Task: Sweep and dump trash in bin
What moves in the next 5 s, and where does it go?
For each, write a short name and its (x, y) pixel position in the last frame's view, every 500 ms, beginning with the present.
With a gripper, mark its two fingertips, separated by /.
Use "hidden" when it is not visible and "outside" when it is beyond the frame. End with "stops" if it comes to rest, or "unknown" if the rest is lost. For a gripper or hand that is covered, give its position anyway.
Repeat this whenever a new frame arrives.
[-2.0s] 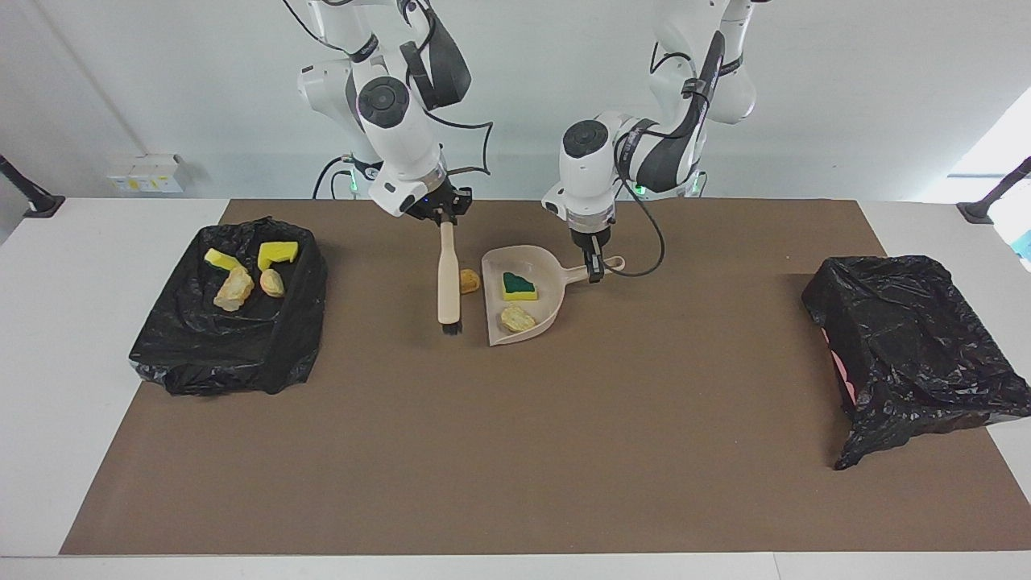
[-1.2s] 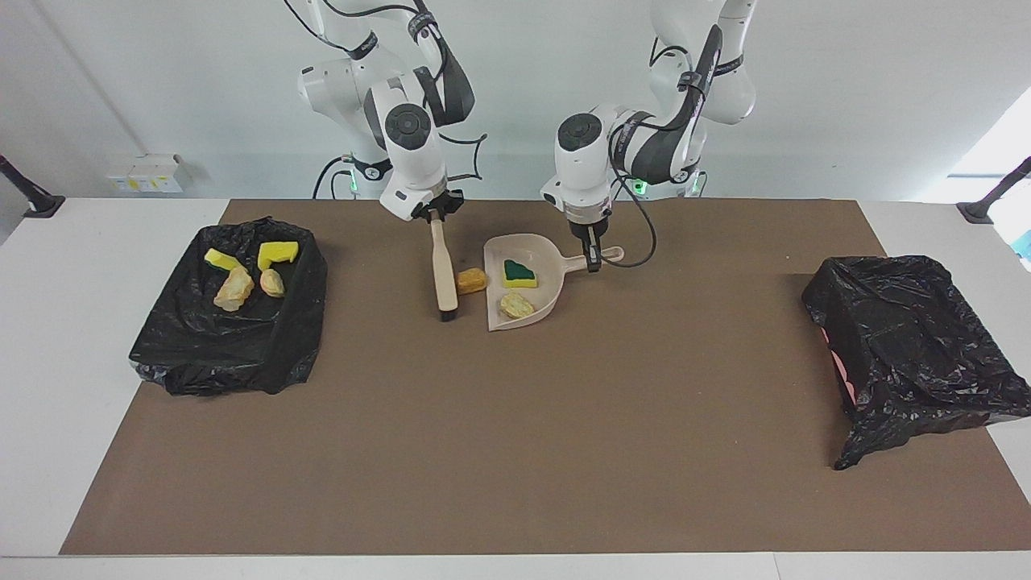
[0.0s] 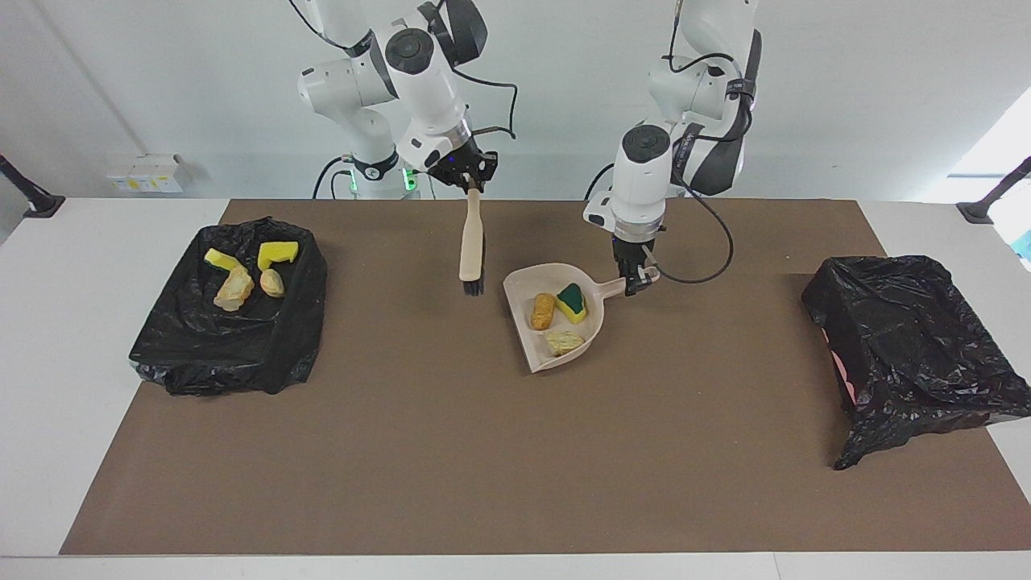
wooden-handled brush: (472, 240) (499, 224) (511, 233) stops
beige dustpan: (557, 313) (601, 343) (680, 353) (775, 334) (864, 307) (936, 306) (968, 312) (989, 293) (995, 284) (969, 292) (896, 308)
green and yellow sponge: (570, 301) (615, 333) (695, 342) (788, 326) (876, 300) (949, 295) (971, 298) (963, 300) (934, 327) (930, 332) hidden
orange-brown nugget: (543, 311) (586, 340) (665, 350) (758, 331) (845, 304) (909, 305) (912, 326) (872, 333) (872, 333) (872, 333) hidden
pale yellow food scrap: (562, 342) (609, 377) (690, 391) (786, 374) (875, 344) (947, 341) (954, 354) (933, 388) stops
robot's left gripper: (624, 283)/(630, 294) (677, 315)/(684, 328) (759, 332)/(767, 346) (865, 310)/(875, 325) (959, 285)/(970, 299) outside outside outside outside outside (989, 236)/(1003, 250)
robot's right gripper: (470, 192)/(482, 190) (488, 179)/(500, 177) (509, 189)/(520, 188) (509, 196)/(520, 195) (504, 198)/(521, 197) (497, 205)/(535, 202) (463, 233)/(505, 234) (410, 255)/(456, 257) (354, 235)/(405, 237) (315, 215)/(367, 218) (233, 171)/(290, 173)

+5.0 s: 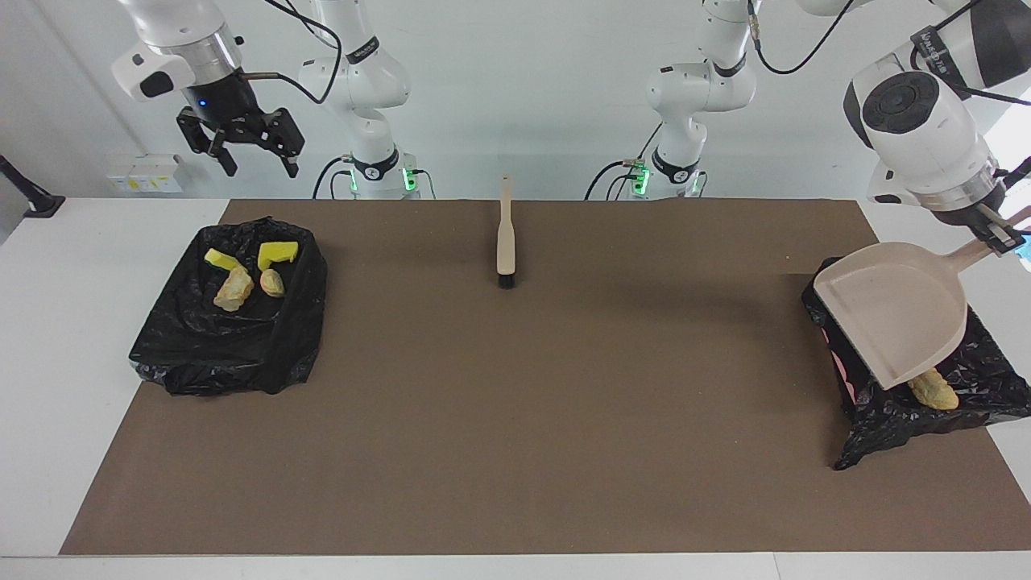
beige dustpan: (897, 308) (816, 333) (743, 358) (653, 375) (566, 370) (529, 372) (522, 388) stops
robot's left gripper: (991, 236)/(1005, 249) (883, 267)/(898, 279) (785, 280)/(802, 288) (664, 298)/(680, 302) (573, 290)/(588, 293) (524, 299)/(539, 300) (511, 317)/(527, 317) (522, 327)/(568, 323) (624, 344)/(674, 341) (727, 327)/(780, 331) (805, 280)/(861, 285)
robot's right gripper: (235, 171)/(291, 173) (206, 163)/(267, 164) (216, 174)/(276, 173) (212, 180)/(273, 180) (212, 178)/(273, 177) (217, 177)/(278, 177) stops

